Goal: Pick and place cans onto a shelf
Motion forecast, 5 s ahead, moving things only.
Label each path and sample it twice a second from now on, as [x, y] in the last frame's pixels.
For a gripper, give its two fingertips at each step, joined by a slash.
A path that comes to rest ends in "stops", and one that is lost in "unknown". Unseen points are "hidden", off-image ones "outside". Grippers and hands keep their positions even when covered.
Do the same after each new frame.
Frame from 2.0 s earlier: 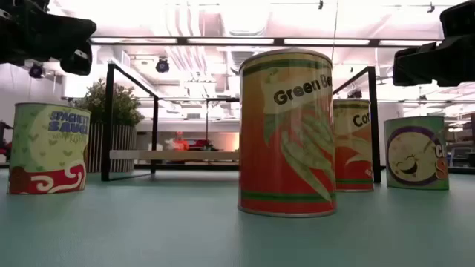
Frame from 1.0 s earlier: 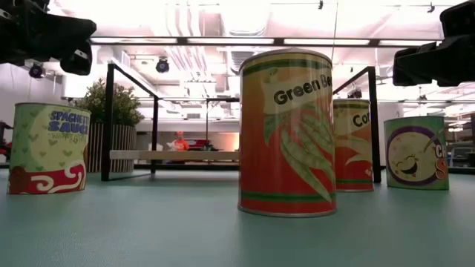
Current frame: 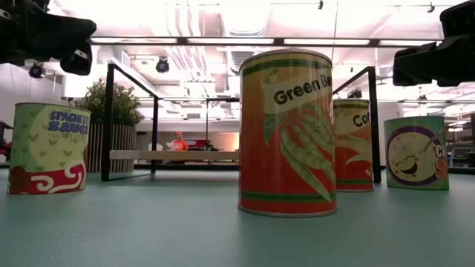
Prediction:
green beans can: [286, 133] [286, 133] [286, 133] [286, 133] [286, 133] [286, 133] [286, 133] [286, 133] [286, 133] [281, 131] [275, 129]
robot's left gripper: [93, 27]/[93, 27] [93, 27]/[93, 27] outside outside outside outside outside outside outside [269, 29]/outside [275, 81]/[297, 44]
robot's right gripper: [399, 78]/[399, 78] [399, 78]/[399, 78] [391, 36]/[391, 36] [381, 6]/[381, 6] outside outside stops

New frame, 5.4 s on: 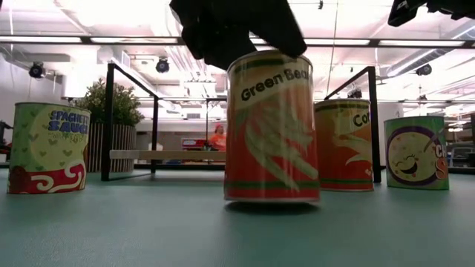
green beans can: [271, 127] [272, 130] [273, 134] [263, 107] [250, 72] [232, 65] [209, 95] [202, 116] [200, 122] stops
robot's left gripper: [272, 85]/[294, 59] [268, 97]/[287, 72] [277, 104]/[299, 79] [277, 93]/[290, 71] [261, 23]/[254, 12] [240, 40]/[236, 39] [209, 84]/[219, 83] [206, 97]/[216, 97] [204, 101]/[214, 103] stops

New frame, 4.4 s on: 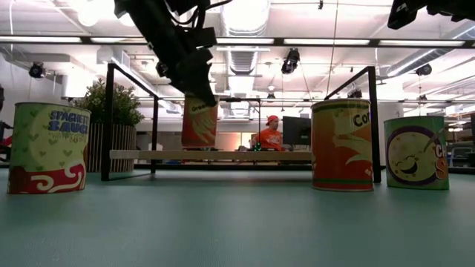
green beans can: [200, 122] [200, 123] [200, 125] [200, 125] [201, 125] [198, 125] [191, 126] [184, 127] [181, 127] stops
robot's left gripper: [204, 100]/[214, 103] [203, 100]/[214, 104] [214, 64]/[222, 63] [204, 88]/[205, 88] [205, 99]/[205, 99] [199, 102]/[199, 102] [195, 103]/[195, 103] [187, 106]/[187, 106] [183, 107]/[183, 107] [198, 77]/[198, 77] outside

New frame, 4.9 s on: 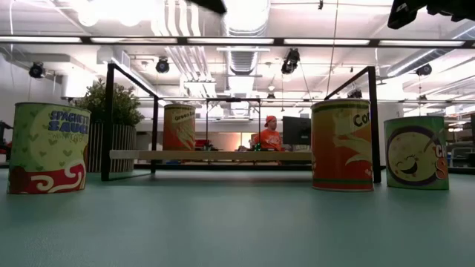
robot's left gripper: [224, 7]/[224, 7] outside outside outside outside outside outside outside outside outside outside
robot's right gripper: outside outside outside outside outside outside outside outside outside [321, 6]/[320, 6] [300, 36]/[300, 36]

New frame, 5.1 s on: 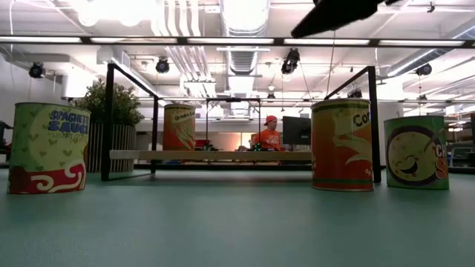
corn can: [342, 145] [342, 145] [342, 145] [342, 145] [342, 145] [322, 137] [287, 122] [253, 108] [233, 113] [230, 121] [230, 121]
robot's right gripper: [295, 30]/[295, 30] [323, 26]/[321, 28] [338, 43]/[325, 58] [360, 87]/[336, 94] [359, 98]/[336, 107] [356, 113]/[337, 118] [275, 45]/[273, 63] [250, 77]/[255, 86] [234, 97]/[241, 102] [233, 78]/[240, 87] [271, 78]/[267, 83]

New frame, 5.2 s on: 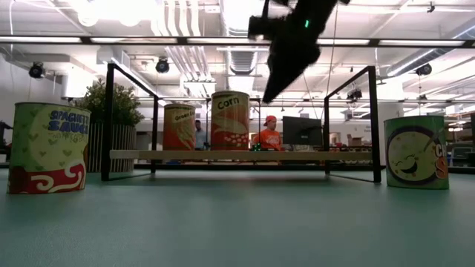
corn can: [230, 121] [201, 121] [178, 122] [176, 122] [175, 122] [171, 122] [168, 122] [171, 121] [174, 121] stops
robot's right gripper: [266, 106]/[265, 106] [212, 100]/[212, 100] [195, 105]/[195, 105] [192, 111]/[192, 111] [203, 116]/[203, 116] [197, 104]/[197, 104] [172, 64]/[172, 64] [170, 92]/[170, 92] [170, 90]/[171, 90] [183, 71]/[183, 71] [194, 109]/[194, 109]

